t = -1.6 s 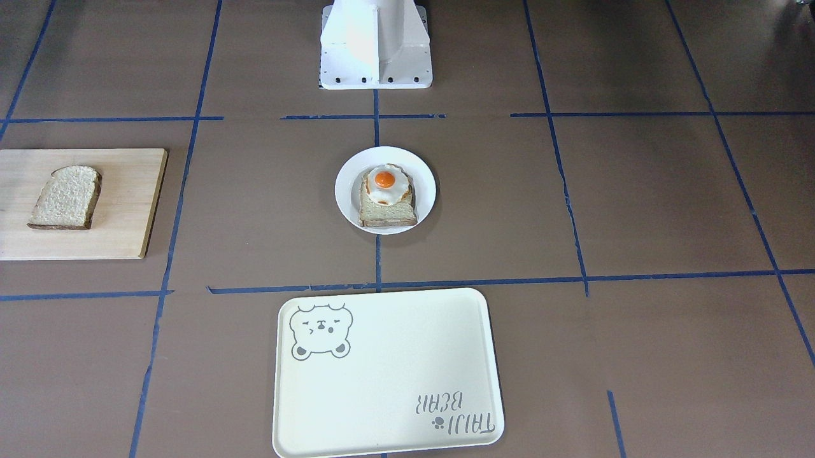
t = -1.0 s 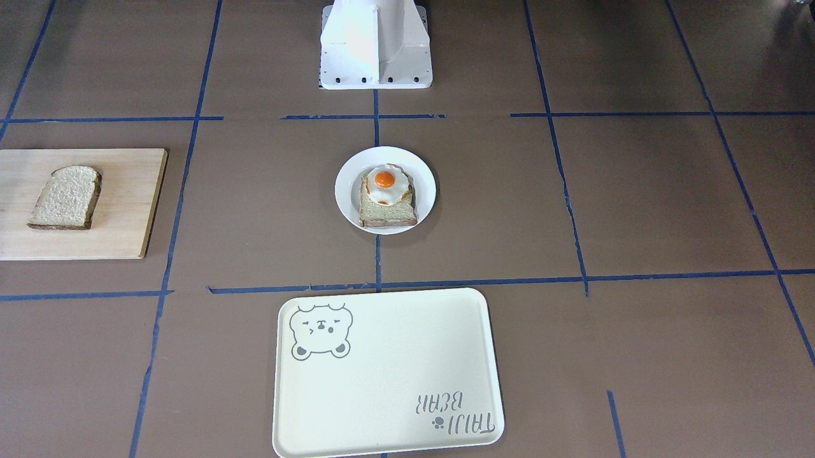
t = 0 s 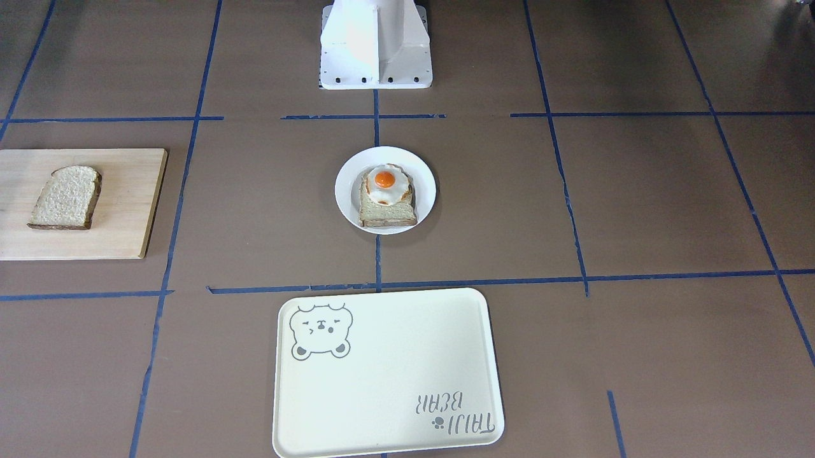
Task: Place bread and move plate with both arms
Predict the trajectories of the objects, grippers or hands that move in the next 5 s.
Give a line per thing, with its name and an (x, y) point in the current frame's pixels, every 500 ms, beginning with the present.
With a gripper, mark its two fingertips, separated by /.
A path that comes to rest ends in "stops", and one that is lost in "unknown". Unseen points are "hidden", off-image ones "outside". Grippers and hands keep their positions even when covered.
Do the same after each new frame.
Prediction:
robot's right gripper: outside outside outside outside outside (47, 199)/(6, 199) (58, 202)/(17, 202) (57, 204)/(22, 203) (54, 203)/(23, 202) (49, 204)/(37, 204) (47, 202)/(45, 202)

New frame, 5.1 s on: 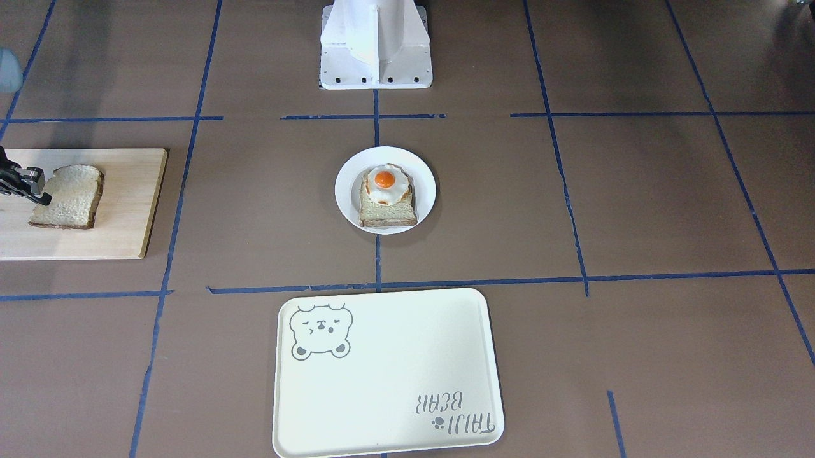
plain bread slice: (69, 196) (124, 195) (180, 194) (244, 192) (319, 188) (380, 185) (384, 186) stops
robot's left gripper: outside outside outside outside outside outside outside outside outside outside (763, 176)/(722, 170)
robot's right gripper: (49, 201)/(46, 201) (67, 188)/(65, 189) (122, 198)/(120, 199) (269, 189)/(267, 189) (351, 177)/(349, 177) (358, 189)/(356, 189) (362, 186)/(360, 186) (366, 188)/(363, 189) (374, 183)/(351, 191) (334, 199)/(298, 211) (244, 219)/(198, 228)

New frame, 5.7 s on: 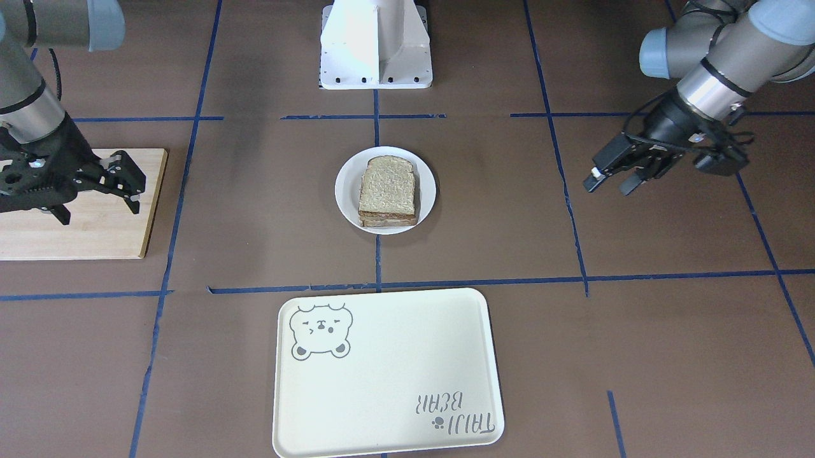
plain bread slice: (388, 187) (388, 187) (388, 187) (388, 187) (388, 187) (388, 187) (388, 187) (387, 186) (380, 183) (373, 179) (374, 217)
round white plate: (385, 190) (385, 190) (385, 190) (385, 190) (385, 190) (385, 190) (385, 190) (383, 189) (378, 187) (373, 184) (374, 220)
bread slice with fried egg: (387, 196) (387, 196) (387, 196) (387, 196) (387, 196) (387, 196) (387, 196) (386, 195) (380, 193) (375, 190) (377, 228)
robot's left gripper: (624, 192)/(591, 189) (554, 200)/(530, 194) (497, 202)/(478, 194) (458, 194)/(442, 188) (441, 193)/(428, 189) (438, 193)/(428, 190) (431, 190)/(421, 187) (426, 186)/(417, 183) (418, 181)/(409, 179) (408, 174)/(407, 174) (395, 168)/(394, 168)
robot's right gripper: (139, 210)/(75, 221) (87, 197)/(22, 210) (73, 190)/(11, 203) (69, 188)/(7, 202) (66, 189)/(5, 201) (66, 189)/(5, 201) (66, 189)/(4, 201) (65, 190)/(4, 202) (65, 190)/(4, 202) (64, 190)/(3, 202) (57, 190)/outside

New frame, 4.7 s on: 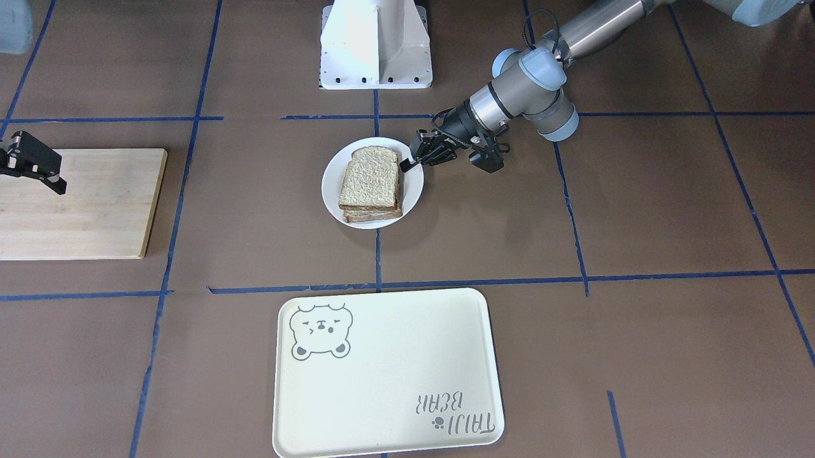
plain bread slice: (371, 178) (375, 236) (380, 294) (384, 351) (389, 363) (393, 370) (398, 376) stops
round white plate: (372, 183) (375, 237) (378, 291) (382, 345) (386, 357) (391, 364) (395, 371) stops
bread slice with fried egg: (373, 190) (379, 246) (385, 302) (390, 358) (395, 370) (399, 376) (404, 383) stops
robot's left gripper: (404, 171)/(403, 170) (392, 172)/(391, 171) (393, 231)/(392, 231) (398, 304)/(397, 306) (403, 330)/(403, 332) (421, 319)/(411, 335) (494, 279)/(468, 301) (594, 236)/(554, 248) (741, 219)/(690, 223) outside/(812, 206) outside
robot's right gripper: (63, 190)/(1, 202) (50, 190)/outside (9, 186)/outside outside outside outside outside outside outside outside outside

